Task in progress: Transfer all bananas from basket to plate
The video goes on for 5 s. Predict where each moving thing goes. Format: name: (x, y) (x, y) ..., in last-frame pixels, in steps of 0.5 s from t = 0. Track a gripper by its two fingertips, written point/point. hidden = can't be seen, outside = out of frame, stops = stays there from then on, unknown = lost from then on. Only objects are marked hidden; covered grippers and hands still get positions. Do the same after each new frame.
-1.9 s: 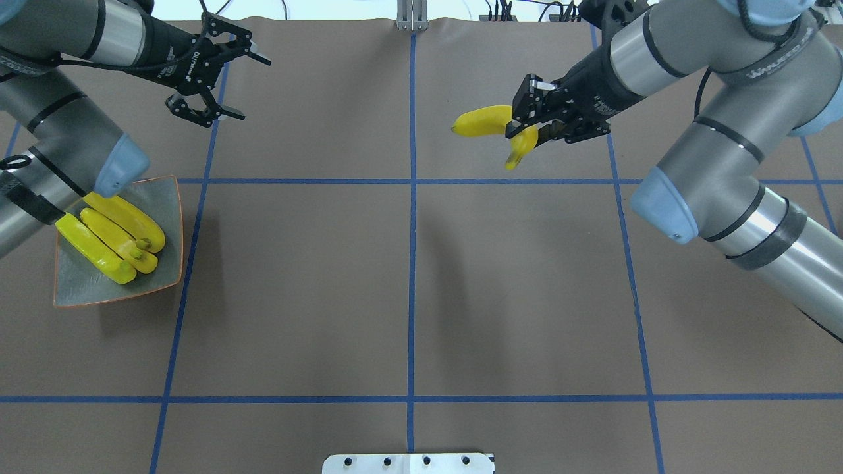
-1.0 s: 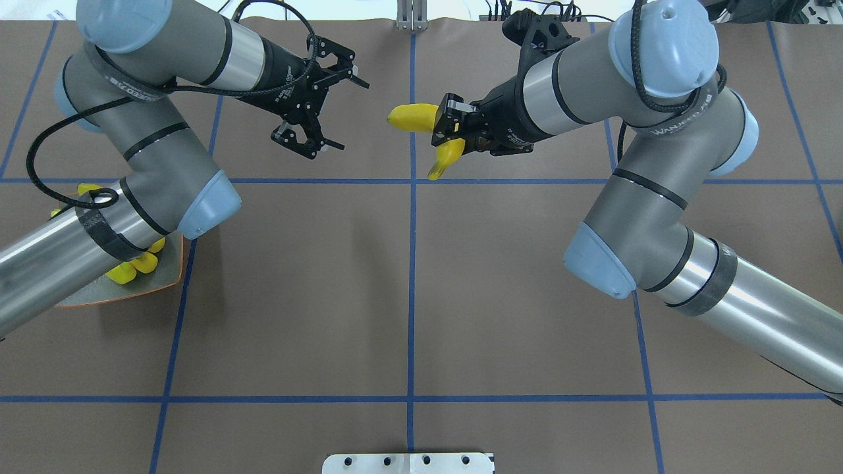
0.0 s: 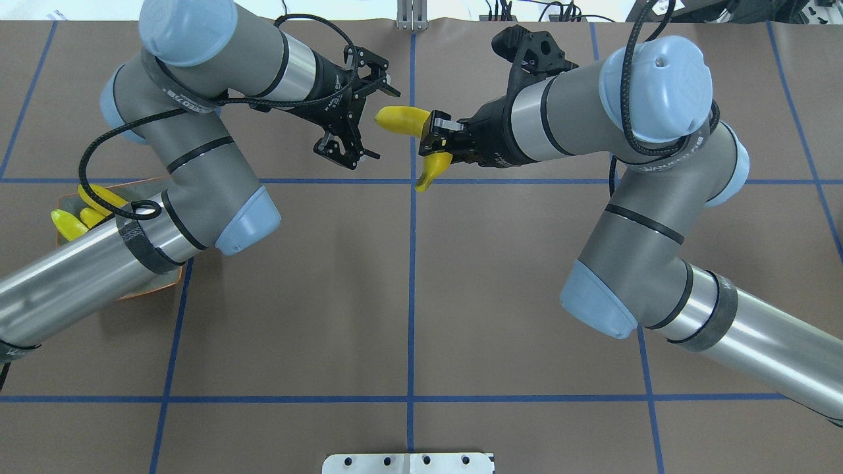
yellow banana: (419, 136) (420, 138) (422, 141) (423, 142) (423, 142) (424, 144) (425, 149) (427, 151) (398, 168) (341, 192) (239, 200)
robot's left gripper: (376, 154)/(395, 98) (394, 158)/(412, 101) (407, 155)/(425, 98) (412, 158)/(430, 102) (416, 165)/(434, 111) (420, 161)/(434, 120) (424, 155)/(433, 131) (424, 155)/(432, 131) (408, 161)/(417, 139) (343, 187)/(357, 167) (262, 191)/(279, 175)
robot's right gripper: (423, 149)/(446, 157) (422, 150)/(446, 158) (423, 153)/(447, 160) (424, 154)/(447, 161) (424, 154)/(447, 162) (425, 155)/(449, 163) (425, 156)/(448, 163) (412, 150)/(460, 165) (424, 135)/(475, 153) (488, 104)/(537, 123) (531, 99)/(580, 111)

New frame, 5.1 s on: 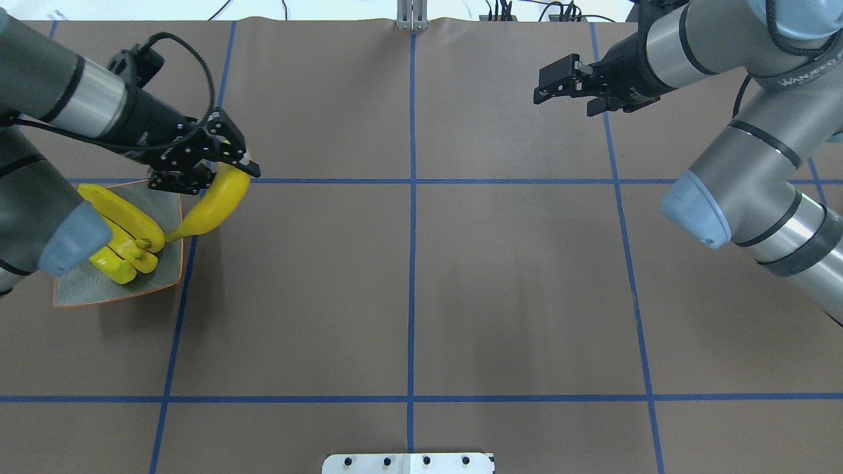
yellow banana: (221, 200) (111, 213) (96, 215) (92, 215) (90, 216) (90, 217) (104, 224) (116, 225) stops
robot's left gripper: (243, 190)/(261, 175) (134, 208)/(150, 200) (97, 221)/(113, 216) (102, 217)/(117, 214) (112, 211)/(127, 207) (111, 214)/(126, 210) (111, 215)/(126, 211) (94, 216)/(127, 208) (94, 204)/(128, 196) (58, 163)/(97, 158) outside/(10, 132)
robot's right gripper: (537, 99)/(586, 110) (567, 95)/(618, 99) (602, 99)/(654, 97) (630, 111)/(683, 106) (636, 115)/(689, 110) (636, 115)/(689, 109) (637, 113)/(690, 108) (639, 113)/(692, 107) (657, 112)/(710, 105) (731, 116)/(785, 106) outside

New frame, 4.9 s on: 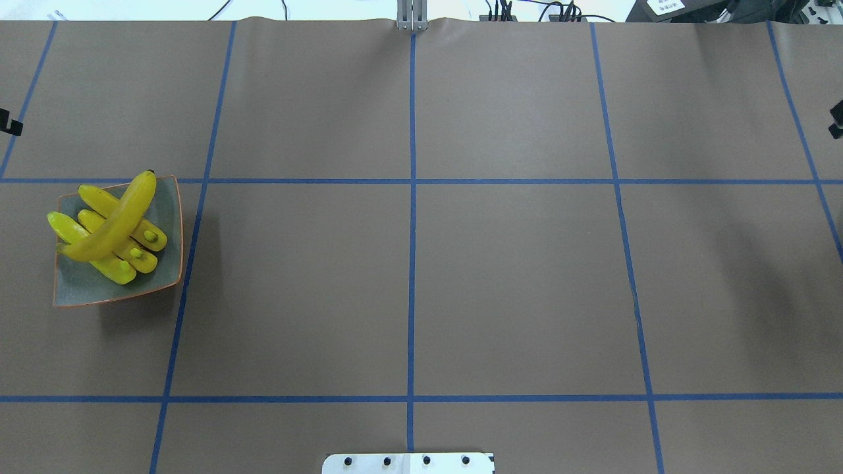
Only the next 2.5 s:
robot's left gripper: outside/(18, 132) outside outside outside stops
robot's right gripper: (840, 136)/outside outside outside outside outside outside

